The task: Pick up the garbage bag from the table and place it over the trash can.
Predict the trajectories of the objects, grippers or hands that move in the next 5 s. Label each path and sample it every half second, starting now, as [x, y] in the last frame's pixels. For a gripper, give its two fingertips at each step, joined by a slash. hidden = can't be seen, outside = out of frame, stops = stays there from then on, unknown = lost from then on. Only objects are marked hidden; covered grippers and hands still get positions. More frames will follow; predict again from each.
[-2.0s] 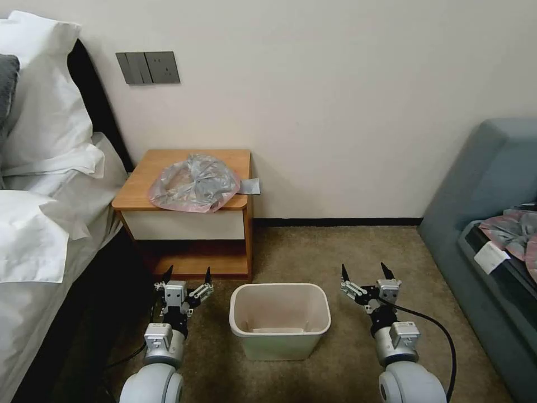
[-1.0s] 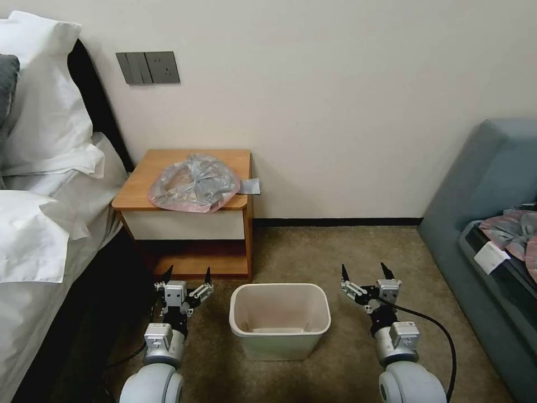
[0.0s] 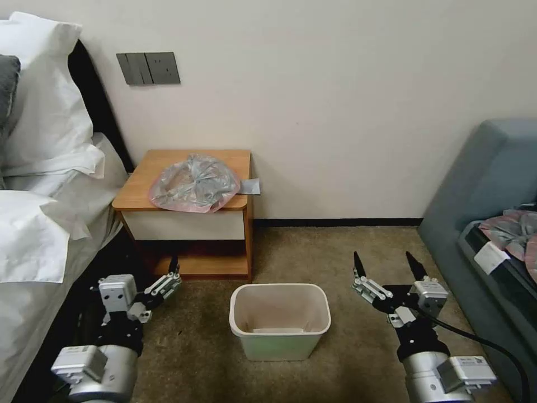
gray garbage bag with pink rim: [197, 183] [197, 183] [197, 183] [197, 183] [197, 183] [197, 183] [197, 183] [198, 186] [201, 208] [210, 266] [231, 301]
robot's left gripper: [127, 254]/[178, 251] [126, 264]/[176, 261] [126, 262]/[175, 259] [129, 260]/[177, 257] [130, 264]/[177, 261] [129, 265]/[177, 261] [129, 265]/[176, 261] [129, 265]/[176, 260] [132, 263]/[179, 259] [132, 261]/[179, 258] [134, 257]/[181, 253]
robot's right gripper: [406, 254]/[355, 254] [402, 250]/[355, 247] [372, 235]/[337, 228] [324, 211]/[302, 198] [276, 203]/[268, 183] [261, 197]/[255, 177] [253, 192]/[250, 181] [253, 187]/[253, 187] [257, 212]/[257, 212] [266, 263]/[266, 263] [284, 292]/[284, 292]

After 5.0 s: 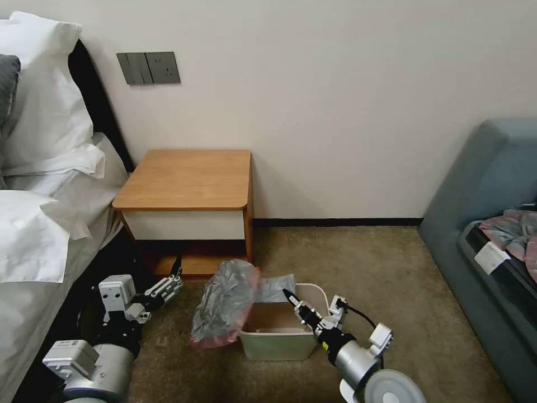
gray garbage bag with pink rim: [231, 301] [234, 306] [239, 308] [245, 310] [250, 311] [252, 310] [254, 309] [258, 310] [262, 310] [263, 310] [258, 307]
robot's left gripper: [134, 257]/[181, 253] [134, 256]/[181, 252] [133, 252]/[181, 248] [191, 259]/[232, 264] [191, 283]/[218, 285] [196, 295]/[222, 295] [207, 299]/[233, 298] [217, 298]/[241, 298] [223, 296]/[247, 297] [226, 300]/[246, 301] [230, 301]/[242, 301]
robot's right gripper: [284, 292]/[284, 292] [303, 298]/[296, 292] [325, 298]/[308, 282] [335, 274]/[316, 256] [339, 274]/[319, 255] stops

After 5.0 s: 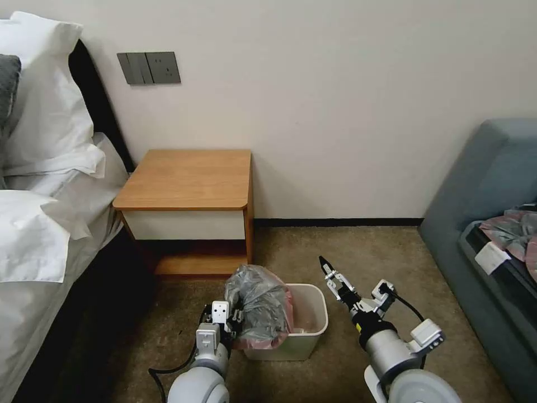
gray garbage bag with pink rim: [258, 307] [248, 296] [245, 278] [251, 277] [253, 276] [253, 276] [254, 278] [259, 281] [261, 281] [262, 277] [264, 274]
cream plastic trash can: [278, 321] [268, 304] [267, 285] [273, 284] [276, 283] [277, 282] [277, 281] [275, 281] [271, 279] [269, 275] [268, 275]
robot's left gripper: [230, 301]/[242, 301] [223, 280]/[225, 280] [220, 259]/[223, 259] [226, 258]/[228, 258] [228, 257]/[230, 257] [230, 261]/[232, 261] [228, 262]/[231, 262] [227, 262]/[229, 262] [221, 260]/[223, 260] stops
robot's right gripper: [340, 277]/[320, 258] [322, 276]/[298, 264] [295, 284]/[268, 283] [293, 273]/[266, 272] [291, 270]/[265, 268] [282, 267]/[268, 267] [273, 266]/[272, 266] [287, 253]/[286, 253] [303, 245]/[303, 245] [308, 244]/[308, 244] [315, 236]/[315, 236]

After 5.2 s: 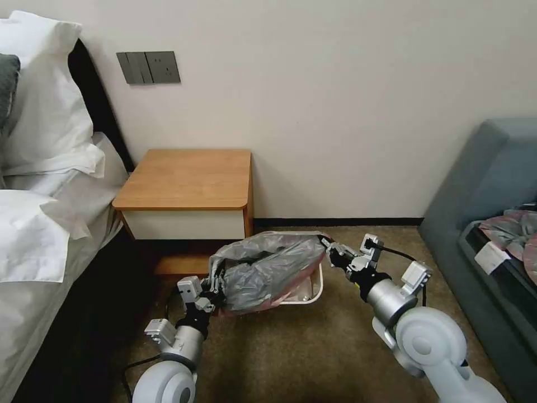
gray garbage bag with pink rim: [264, 272] [264, 272] [264, 273] [265, 273] [265, 273] [262, 271] [256, 268] [253, 264] [254, 261] [256, 259] [259, 259]
cream plastic trash can: [268, 276] [267, 276] [266, 276] [266, 276] [267, 276] [264, 274] [259, 270] [255, 266] [255, 264] [258, 263] [261, 263]
robot's left gripper: [221, 259]/[223, 258] [223, 257]/[225, 257] [219, 257]/[220, 256] [221, 258]/[223, 258] [221, 256]/[222, 256] [220, 258]/[222, 257] [217, 257]/[218, 256] [209, 251]/[211, 251] [207, 246]/[209, 246] [210, 243]/[212, 243] [213, 243]/[216, 243]
robot's right gripper: [318, 234]/[317, 234] [318, 244]/[318, 244] [318, 247]/[318, 247] [320, 244]/[320, 244] [321, 249]/[321, 249] [331, 248]/[320, 244] [339, 247]/[315, 238] [312, 276]/[293, 256] [301, 276]/[283, 254] stops

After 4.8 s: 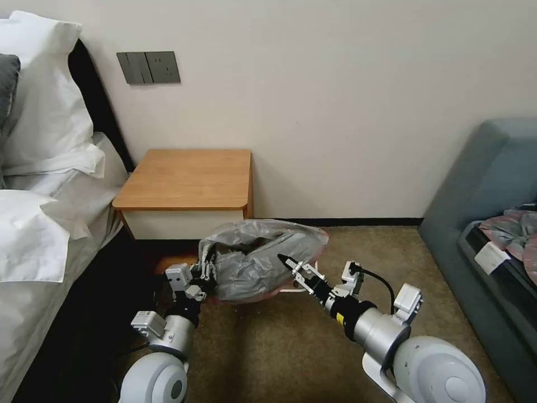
gray garbage bag with pink rim: [258, 259] [261, 259] [260, 258] [257, 258] [251, 258] [250, 256] [249, 258] [247, 259] [246, 261] [249, 263] [250, 265]
cream plastic trash can: [260, 263] [263, 263] [263, 263] [260, 261] [250, 258] [248, 257] [247, 259] [246, 260] [246, 262] [249, 263] [250, 265]
robot's left gripper: [212, 243]/[214, 242] [215, 244]/[217, 243] [214, 246]/[216, 245] [212, 247]/[214, 247] [205, 244]/[207, 244] [202, 243]/[204, 242] [195, 246]/[197, 245] [193, 247]/[195, 247] [201, 250]/[203, 249] [204, 251]/[206, 250] [207, 253]/[209, 253]
robot's right gripper: [299, 277]/[280, 256] [293, 270]/[281, 258] [286, 265]/[285, 264] [282, 271]/[282, 271] [283, 291]/[283, 291] [293, 283]/[293, 283] [300, 286]/[289, 283] [331, 236]/[300, 242] [318, 230]/[284, 240] [310, 232]/[288, 237] [299, 235]/[295, 236]

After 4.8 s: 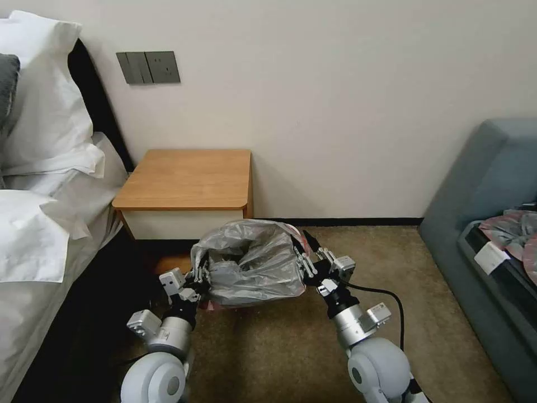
robot's right gripper: [304, 233]/[292, 237] [298, 233]/[297, 233] [309, 230]/[309, 230] [311, 232]/[311, 232] [309, 239]/[309, 239] [307, 248]/[307, 248] [307, 249]/[307, 249] [306, 250]/[306, 250] [306, 252]/[306, 252] [310, 251]/[310, 251] [318, 251]/[310, 253]

